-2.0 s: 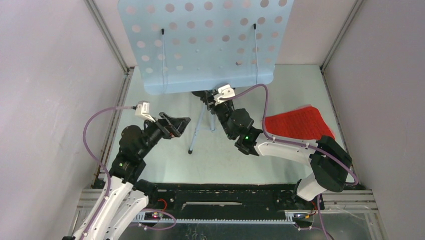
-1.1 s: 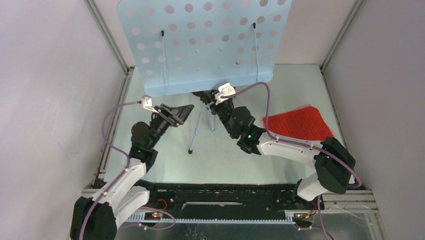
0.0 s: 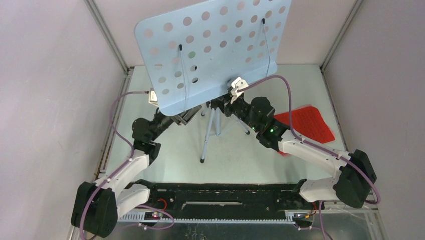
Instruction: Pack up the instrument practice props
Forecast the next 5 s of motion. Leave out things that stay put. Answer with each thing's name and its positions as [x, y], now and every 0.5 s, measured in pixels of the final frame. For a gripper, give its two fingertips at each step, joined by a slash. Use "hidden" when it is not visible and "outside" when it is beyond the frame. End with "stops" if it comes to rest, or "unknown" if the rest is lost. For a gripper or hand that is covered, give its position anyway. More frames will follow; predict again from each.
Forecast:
robot's left gripper: [197, 102]/[200, 105] [201, 102]/[206, 101] [205, 106]/[208, 103] [207, 102]/[207, 101] [206, 103]/[207, 102] [203, 106]/[202, 98] [178, 99]/[185, 93] [182, 96]/[195, 111] [198, 105]/[203, 121] [200, 99]/[204, 111] [204, 100]/[207, 112]

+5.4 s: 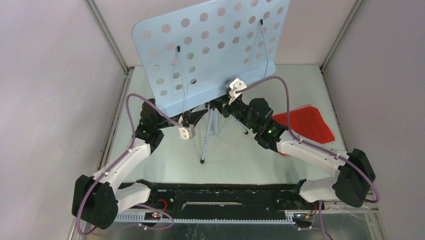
robot's left gripper: [207, 101]/[208, 110] [208, 103]/[208, 104] [210, 103]/[210, 103] [212, 101]/[212, 102] [211, 101]/[212, 102] [210, 101]/[210, 101] [208, 100]/[208, 100] [211, 99]/[212, 97] [184, 96]/[190, 90] [177, 89]/[192, 103] [199, 99]/[207, 116]

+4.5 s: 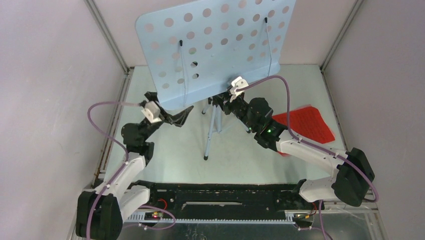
robot's left gripper: [178, 89]/[192, 105] [200, 99]/[207, 116] [207, 100]/[210, 111] [207, 98]/[210, 108] [209, 99]/[209, 103] [210, 101]/[210, 102] [209, 101]/[210, 101] [207, 101]/[208, 102] [209, 101]/[210, 101] [205, 100]/[207, 96] [175, 87]/[189, 94]

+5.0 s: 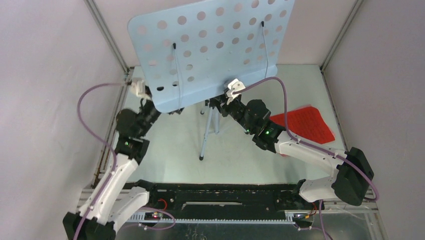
light blue perforated music stand: [209, 54] [210, 58] [209, 58] [207, 58] [207, 57] [207, 56] [207, 51] [203, 55] stops
robot's left gripper: [178, 86]/[190, 91] [179, 91]/[194, 109] [198, 102]/[204, 118] [201, 100]/[205, 111] [205, 102]/[206, 103] [205, 103]/[205, 103] [203, 101]/[203, 101] [202, 102]/[202, 102] [201, 102]/[201, 102] [197, 104]/[198, 101] [187, 103]/[194, 100]

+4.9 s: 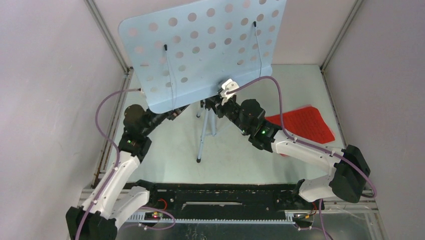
light blue perforated music stand: [203, 54] [204, 56] [206, 55] [205, 58] [204, 58] [204, 58] [202, 65] [208, 70] [215, 73] stops
robot's left gripper: [188, 103]/[194, 98] [192, 123]/[202, 131] [199, 125]/[211, 134] [195, 125]/[208, 133] [200, 129]/[212, 138] [203, 131]/[212, 139] [203, 132]/[210, 138] [211, 138]/[212, 139] [215, 138]/[216, 139] stops
robot's right gripper: [207, 97]/[209, 95] [208, 98]/[210, 96] [209, 99]/[212, 98] [205, 108]/[220, 100] [219, 130]/[233, 119] [218, 121]/[229, 111] [222, 116]/[223, 115] [222, 127]/[224, 126] [223, 130]/[225, 129] [219, 138]/[229, 131] [214, 135]/[232, 123]

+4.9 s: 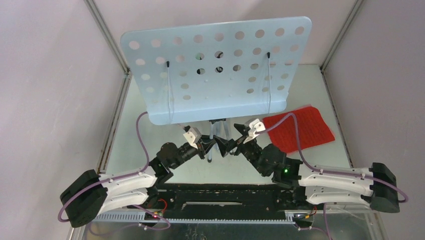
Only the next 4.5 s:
light blue perforated music stand: [216, 72] [216, 72] [219, 73] [222, 76] [221, 75] [199, 70] [175, 59] [148, 65] [121, 79] [125, 93]
robot's left gripper: [217, 137]/[217, 138] [217, 137]/[218, 138] [216, 137]/[218, 140] [202, 137]/[212, 147] [200, 137]/[210, 147] [210, 142]/[222, 156] [207, 140]/[220, 152] [207, 144]/[215, 148] [194, 142]/[201, 142] [194, 152]/[200, 149]
robot's right gripper: [215, 136]/[233, 125] [205, 128]/[224, 119] [204, 122]/[217, 116] [206, 121]/[217, 116] [213, 127]/[223, 121] [203, 132]/[212, 125] [191, 131]/[200, 124] [181, 138]/[188, 131] [163, 138]/[170, 130] [167, 146]/[174, 140]

